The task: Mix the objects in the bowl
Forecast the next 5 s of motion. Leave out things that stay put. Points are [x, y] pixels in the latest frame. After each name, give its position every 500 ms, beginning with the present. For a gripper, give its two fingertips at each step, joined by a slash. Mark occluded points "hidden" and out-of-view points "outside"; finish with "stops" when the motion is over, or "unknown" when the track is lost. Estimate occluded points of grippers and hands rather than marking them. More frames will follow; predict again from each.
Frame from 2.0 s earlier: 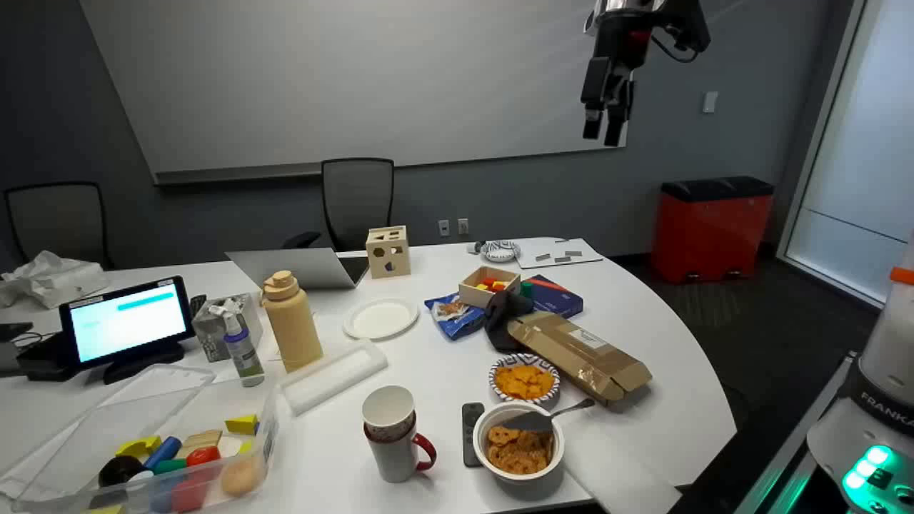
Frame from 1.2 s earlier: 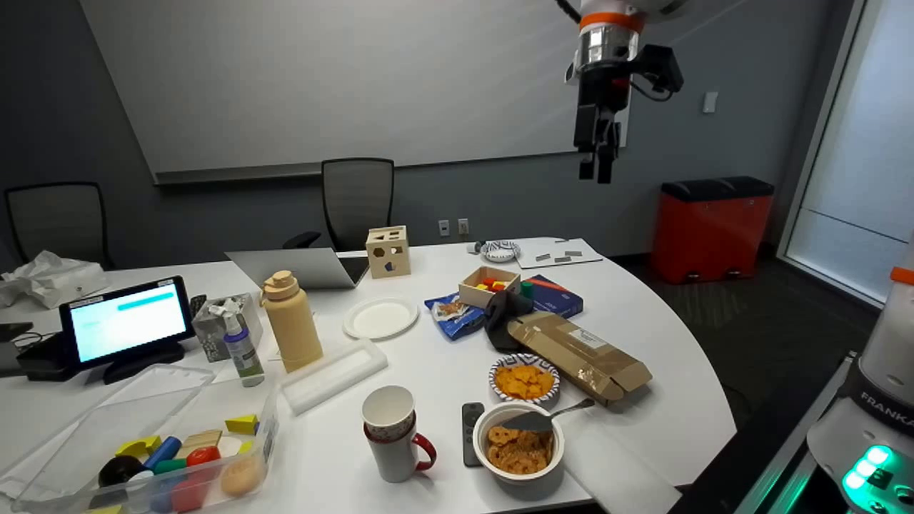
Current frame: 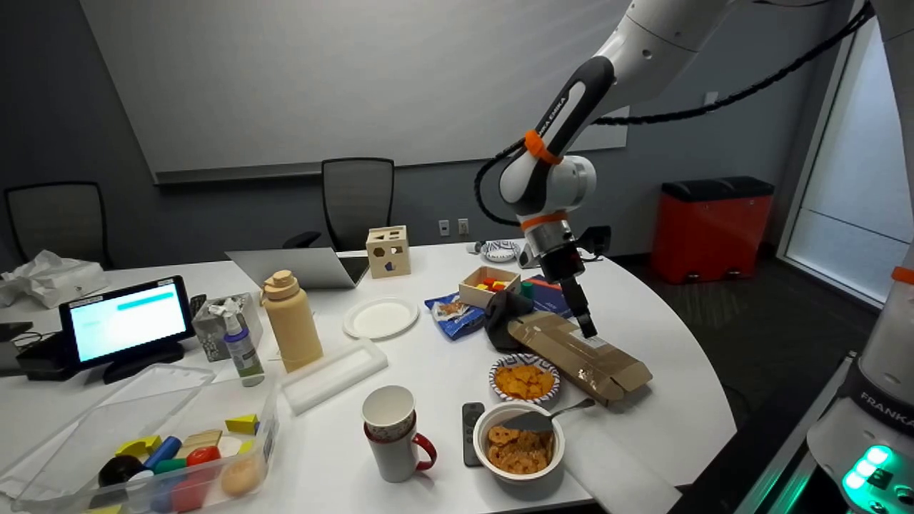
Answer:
gripper: [593, 336]/[593, 337] [591, 341]/[591, 343] [584, 370]/[586, 374] [580, 388]/[586, 393] [576, 401]/[589, 407] [579, 410]/[596, 415] [586, 412]/[603, 414] [587, 419]/[603, 419] [587, 421]/[603, 421] [593, 426]/[605, 425] [599, 430]/[602, 430]

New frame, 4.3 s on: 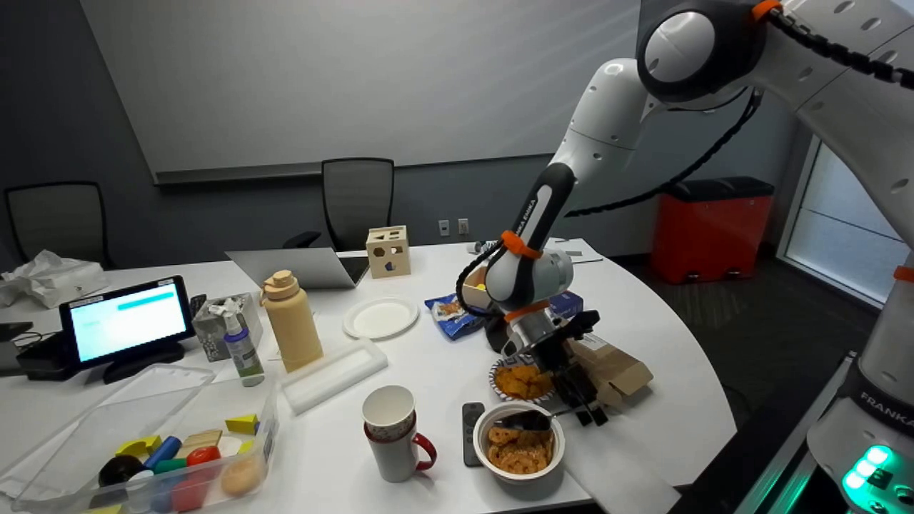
black spatula with metal handle: [538, 415] [536, 422] [533, 428] [533, 433] [537, 433] [542, 434] [542, 433] [532, 418] [531, 414] [529, 409] [525, 403]
white bowl: [518, 443] [518, 443] [518, 443] [519, 443] [520, 443] [521, 444] [521, 442] [519, 440] [517, 439] [513, 432] [507, 423]
brown pretzel crisps: [518, 448] [518, 448] [518, 448] [519, 448] [520, 448] [521, 448] [521, 446] [520, 444] [518, 443] [513, 436] [509, 427]
gripper: [589, 423]/[604, 422] [598, 430]/[603, 429] [600, 429]/[600, 429] [603, 423]/[603, 423] [591, 404]/[596, 404] [599, 408]/[600, 408] [604, 408]/[605, 408] [593, 388]/[593, 388] [589, 378]/[589, 379] stops

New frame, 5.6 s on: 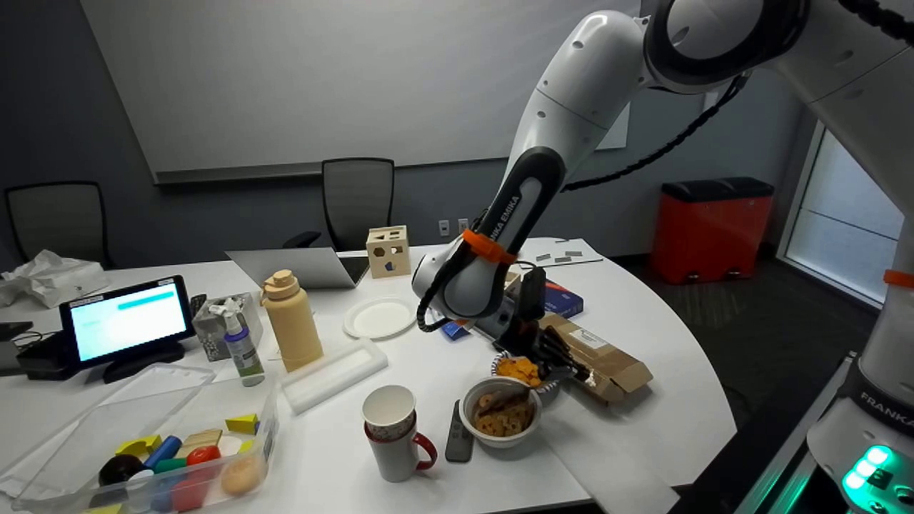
black spatula with metal handle: [521, 395] [524, 382] [529, 367] [539, 351] [531, 369] [526, 384] [524, 392] [503, 396] [501, 397] [523, 400] [535, 402]
white bowl: [500, 413] [497, 409] [495, 407] [493, 406] [493, 405] [493, 407] [496, 412] [484, 413] [482, 412] [504, 416] [521, 422]
brown pretzel crisps: [503, 417] [499, 412] [496, 408] [494, 407] [494, 407] [495, 409] [496, 415] [485, 416] [484, 413] [506, 420] [522, 429]
black remote control: [461, 431] [459, 430] [457, 430] [456, 430] [456, 430] [456, 430] [456, 430] [445, 429] [437, 427] stops
gripper: [585, 374]/[586, 375] [591, 369]/[591, 370] [592, 344]/[592, 345] [601, 329]/[601, 330] [589, 332]/[589, 333] [587, 360]/[587, 362] [593, 360]/[593, 361] [568, 378]/[568, 379] [557, 383]/[557, 384] [592, 371]/[593, 372] [600, 371]/[600, 372]

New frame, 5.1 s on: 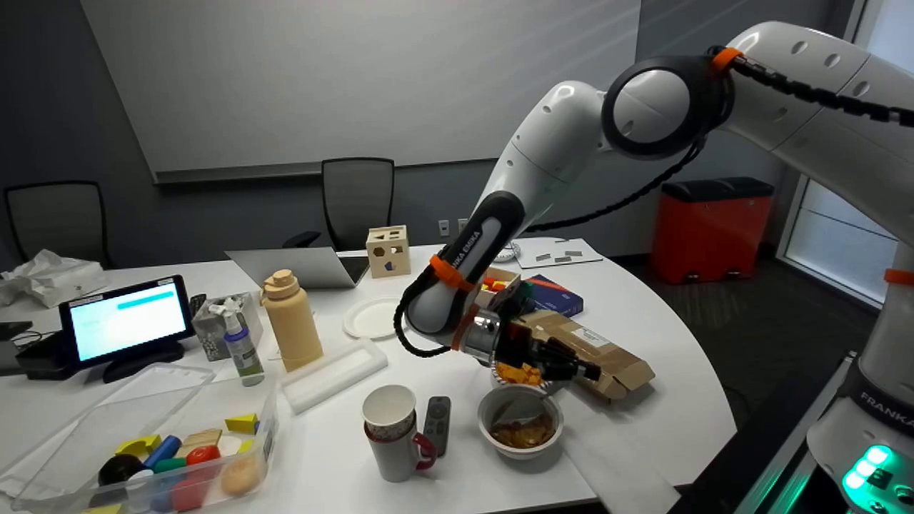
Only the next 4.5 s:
black spatula with metal handle: [533, 401] [518, 399] [532, 402] [538, 403] [523, 403] [513, 403] [518, 403] [519, 403] [508, 404] [496, 405]
white bowl: [520, 423] [500, 414] [511, 416] [520, 423] [504, 423] [492, 424] [489, 424] [486, 423] [477, 421] [468, 419]
brown pretzel crisps: [521, 430] [500, 419] [512, 420] [520, 428] [504, 431] [492, 429] [490, 431] [486, 431] [478, 428] [470, 425]
gripper: [599, 372]/[599, 373] [578, 381]/[579, 382] [591, 374]/[591, 375] [602, 371]/[602, 372] [589, 378]/[589, 379] [574, 385]/[574, 386] [590, 376]/[590, 377] [582, 383]/[582, 384] [556, 407]/[556, 408] [559, 414]/[559, 418]

